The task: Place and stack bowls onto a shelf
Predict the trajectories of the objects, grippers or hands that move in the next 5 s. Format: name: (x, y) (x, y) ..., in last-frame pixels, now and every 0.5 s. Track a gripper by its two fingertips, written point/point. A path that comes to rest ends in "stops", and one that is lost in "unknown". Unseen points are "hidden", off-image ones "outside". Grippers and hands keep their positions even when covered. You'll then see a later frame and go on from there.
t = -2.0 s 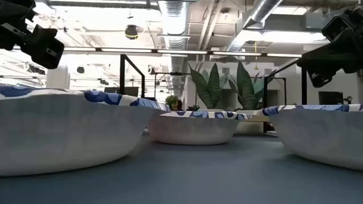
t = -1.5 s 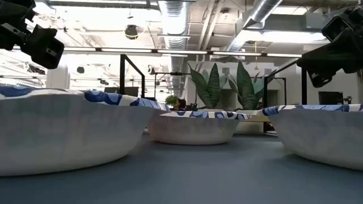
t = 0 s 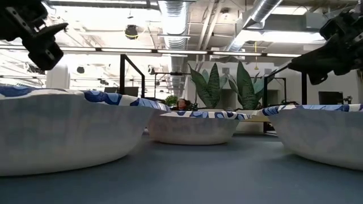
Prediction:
blue-patterned paper bowl: (194, 127) (194, 127) (194, 127) (194, 127) (194, 127) (194, 127) (194, 127) (194, 127) (194, 127) (194, 127) (192, 115)
robot's left gripper: (65, 25)/(51, 2) (74, 33)/(65, 11) (75, 35)/(69, 14) (78, 30)/(73, 9) outside outside outside outside outside outside outside
robot's right gripper: (292, 63)/(288, 67) (289, 42)/(287, 52) outside outside outside outside outside outside (239, 18)/(249, 25) (216, 97)/(234, 95) (220, 116)/(240, 117)

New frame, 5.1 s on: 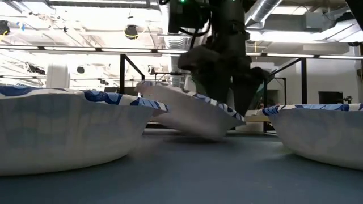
blue-patterned paper bowl: (191, 112) (188, 120) (184, 123) (181, 107) (179, 90) (171, 89) (168, 92) (166, 95) (166, 95) (166, 100) (167, 102)
robot's right gripper: (221, 120)/(241, 121) (221, 127)/(239, 127) (230, 127)/(231, 127) (238, 90)/(238, 90) (209, 78)/(209, 78) (192, 82)/(192, 82) (191, 89)/(192, 89) (190, 93)/(190, 93) (189, 93)/(190, 94) (187, 93)/(192, 95) (190, 85)/(200, 91)

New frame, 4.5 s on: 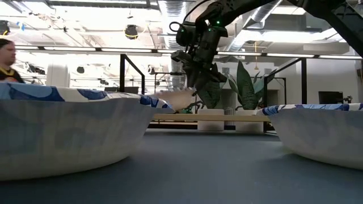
blue-patterned paper bowl: (326, 135) (326, 135) (326, 135) (326, 135) (326, 135) (326, 135) (326, 135) (326, 135) (325, 135) (315, 117) (284, 31)
robot's right gripper: (187, 93)/(192, 95) (190, 85)/(200, 91) (195, 52)/(204, 61) (222, 29)/(232, 40) outside outside outside outside outside outside outside

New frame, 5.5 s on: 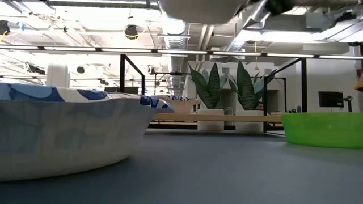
blue-patterned paper bowl: (203, 5) (172, 54) (168, 83) (169, 88) (167, 93) (166, 103) stops
blue-patterned paper bowl: (68, 131) (68, 131) (68, 131) (68, 131) (68, 131) (68, 131) (68, 131) (68, 131) (68, 131) (70, 120) (75, 93)
robot's right gripper: (229, 19)/(230, 19) (196, 60)/(196, 60) (189, 84)/(189, 84) (190, 90)/(192, 90) (188, 88)/(191, 90) (184, 79)/(194, 86) (185, 39)/(196, 50) (166, 62)/(183, 77) (139, 89)/(159, 107) (135, 106)/(156, 121) (155, 121)/(156, 121)

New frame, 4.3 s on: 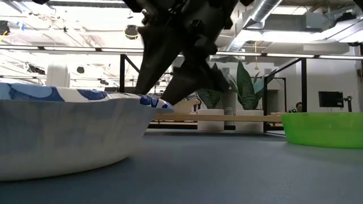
blue-patterned paper bowl: (68, 131) (73, 104) (78, 77) (95, 39) (162, 36) (177, 50) (183, 66) (175, 78) (169, 85) stops
robot's right gripper: (137, 99)/(157, 113) (149, 117)/(161, 125) (158, 116)/(158, 116) (169, 61)/(169, 61) (201, 41)/(201, 41) (207, 47)/(207, 47) (207, 54)/(207, 54) (197, 71)/(197, 71) (193, 79)/(193, 79) stops

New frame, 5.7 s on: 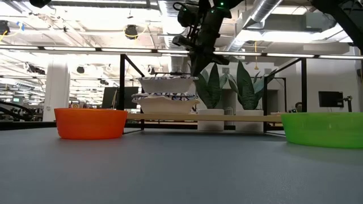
blue-patterned paper bowl: (167, 86) (166, 91) (166, 99) stops
robot's left gripper: outside outside outside outside (21, 5)/outside outside outside outside (22, 128)/outside (75, 82)/(59, 72) outside
robot's right gripper: (191, 78)/(191, 78) (190, 84)/(190, 84) (188, 83)/(193, 85) (182, 62)/(190, 67) (191, 28)/(198, 35) (196, 28)/(203, 35) (200, 27)/(207, 35) (204, 27)/(209, 34) (209, 28)/(214, 35) (212, 23)/(216, 31) (211, 21)/(216, 28)

